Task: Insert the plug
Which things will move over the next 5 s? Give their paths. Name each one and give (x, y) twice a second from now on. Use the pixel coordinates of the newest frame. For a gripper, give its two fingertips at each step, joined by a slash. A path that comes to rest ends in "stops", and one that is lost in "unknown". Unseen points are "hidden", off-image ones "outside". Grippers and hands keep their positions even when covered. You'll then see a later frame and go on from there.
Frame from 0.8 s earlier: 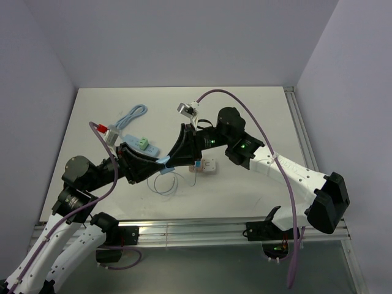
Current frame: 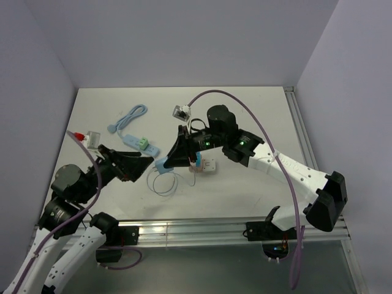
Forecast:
blue charger plug: (164, 165) (155, 141) (153, 140) hidden hidden hidden hidden hidden hidden hidden hidden
robot's left gripper: (140, 153)/(152, 156) (112, 154)/(128, 149) (108, 155)/(124, 150) (108, 156)/(123, 151) (108, 156)/(124, 151) (108, 156)/(124, 152) (109, 157)/(124, 152) (110, 157)/(125, 152) (111, 157)/(126, 153) stops
robot's right gripper: (163, 164)/(164, 160) (155, 140)/(159, 136) (151, 142)/(155, 137) (149, 150)/(153, 145) (149, 151)/(152, 146) (149, 151)/(152, 146) (152, 153)/(155, 148) (151, 151)/(154, 146) (148, 150)/(152, 145) stops

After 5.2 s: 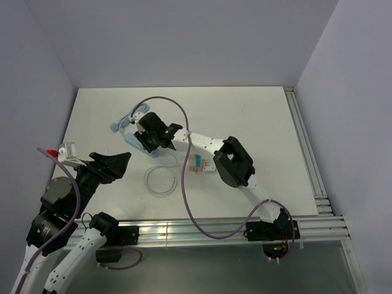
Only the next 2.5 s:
robot's left gripper: (114, 157)/(129, 152) (114, 157)/(129, 153) (113, 159)/(128, 154) (114, 162)/(128, 156) (117, 163)/(131, 157) (134, 166)/(147, 161)
robot's right gripper: (147, 149)/(151, 145) (148, 152)/(152, 148) (146, 149)/(151, 145) (154, 165)/(168, 154) (153, 154)/(169, 142) (179, 145)/(197, 139)

